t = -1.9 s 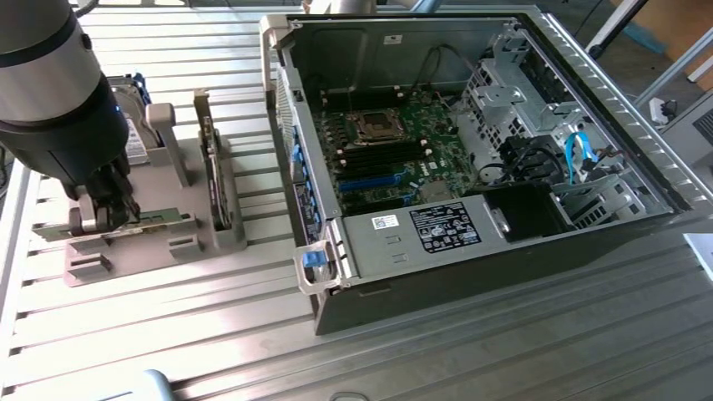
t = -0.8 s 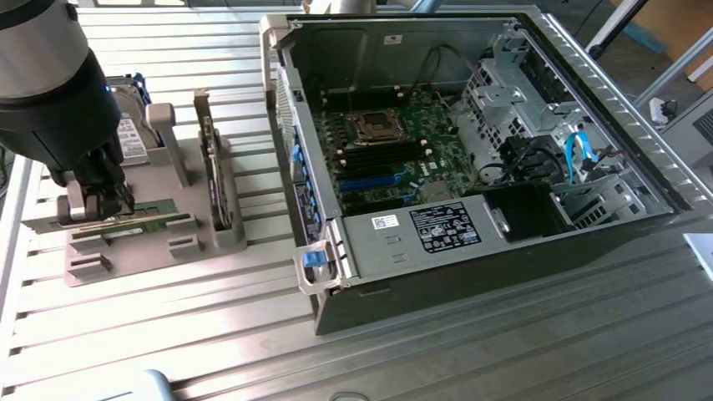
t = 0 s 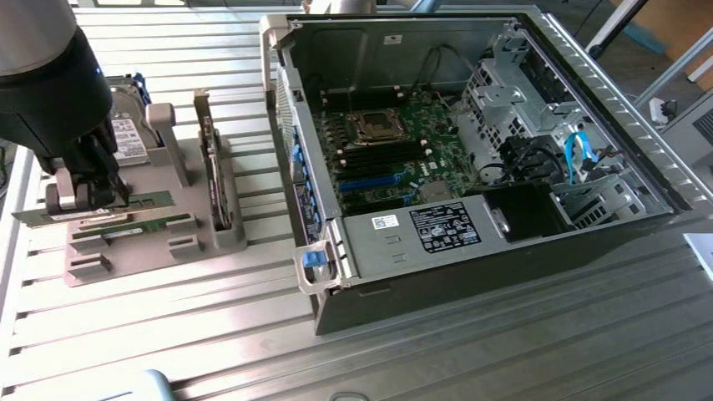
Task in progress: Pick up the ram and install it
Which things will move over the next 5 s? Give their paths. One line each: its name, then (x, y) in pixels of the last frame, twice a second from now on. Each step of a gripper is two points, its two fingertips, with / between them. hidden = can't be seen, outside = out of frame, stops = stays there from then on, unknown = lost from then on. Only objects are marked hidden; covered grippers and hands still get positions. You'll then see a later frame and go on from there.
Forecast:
green RAM stick: (94, 209) (89, 204) (85, 198) (80, 192) (76, 186) (70, 180) (64, 172) (59, 166) stops
gripper: (117, 196)/(117, 197) (113, 190)/(113, 191) (108, 183)/(108, 185) (104, 176)/(104, 178) (100, 170)/(99, 172) (95, 163)/(95, 165) (90, 156)/(90, 157) (85, 149)/(85, 151) stops

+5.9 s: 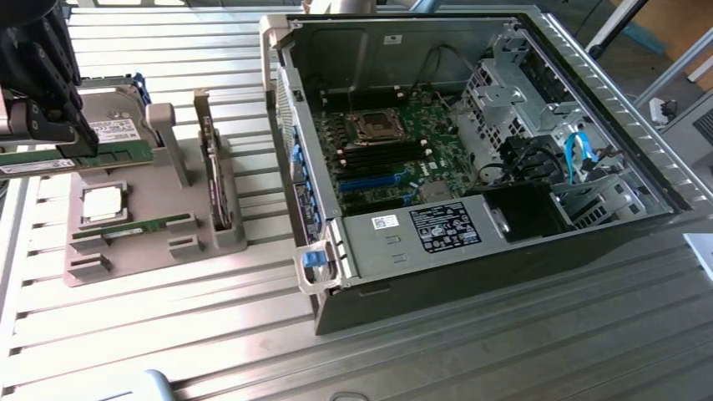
green RAM stick: (58, 162) (64, 160) (70, 159) (76, 158) (82, 158) (89, 157) (95, 156) (102, 155) (109, 155) (115, 154) (122, 153)
gripper: (85, 144)/(85, 146) (91, 144)/(91, 145) (97, 143)/(97, 145) (103, 142)/(103, 144) (110, 142)/(110, 143) (117, 141)/(117, 143) (124, 140)/(123, 142) (131, 140)/(131, 141) (138, 139)/(138, 141) (145, 138)/(145, 140) (151, 138)/(151, 139)

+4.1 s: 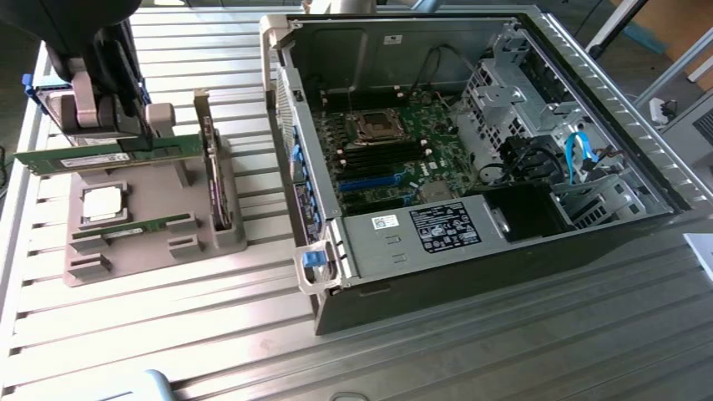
green RAM stick: (110, 155) (116, 154) (124, 153) (134, 153) (141, 152) (148, 151) (155, 150) (162, 149) (172, 148) (184, 147) (193, 146)
gripper: (139, 139)/(139, 141) (146, 138)/(146, 140) (153, 137)/(153, 139) (163, 136)/(163, 138) (169, 136)/(169, 138) (176, 135)/(176, 137) (184, 134)/(184, 136) (192, 134)/(192, 135) (201, 133)/(201, 134) (209, 132)/(210, 133) (218, 131)/(218, 132)

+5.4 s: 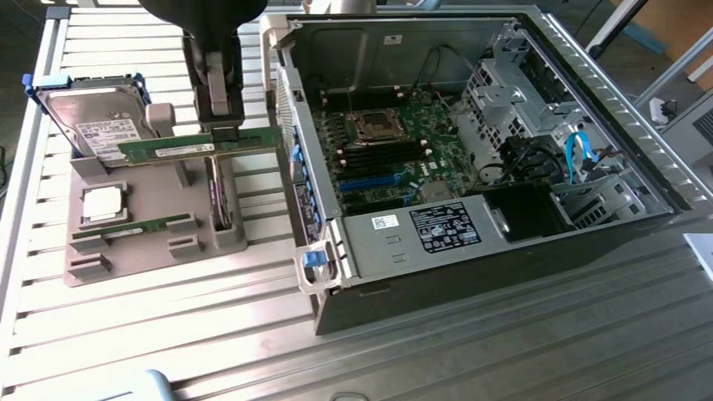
green RAM stick: (200, 146) (210, 145) (219, 144) (228, 142) (239, 142) (249, 141) (260, 139) (270, 138) (281, 137) (295, 136) (309, 134)
gripper: (226, 130)/(226, 132) (234, 129)/(235, 131) (243, 128)/(243, 130) (253, 127)/(253, 129) (263, 126)/(263, 128) (272, 126)/(272, 127) (282, 125)/(282, 126) (293, 124)/(293, 125) (305, 122)/(305, 124) (317, 121)/(317, 123) (330, 120)/(330, 121)

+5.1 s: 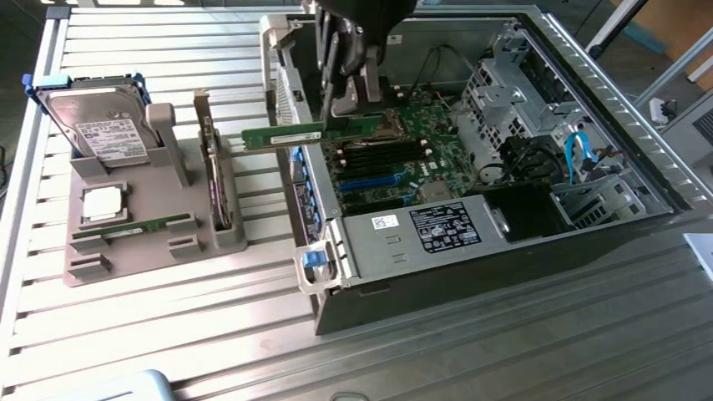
green RAM stick: (312, 134) (327, 132) (341, 130) (355, 128) (370, 126) (383, 125) (396, 124) (410, 121) (420, 121) (431, 120) (439, 119)
gripper: (332, 120)/(333, 121) (347, 118)/(347, 120) (362, 117)/(363, 118) (376, 115)/(377, 117) (390, 114)/(391, 115) (404, 113)/(404, 114) (416, 111)/(417, 113) (430, 110)/(430, 111) (441, 109)/(441, 110) (451, 108)/(452, 109) (462, 107)/(462, 108)

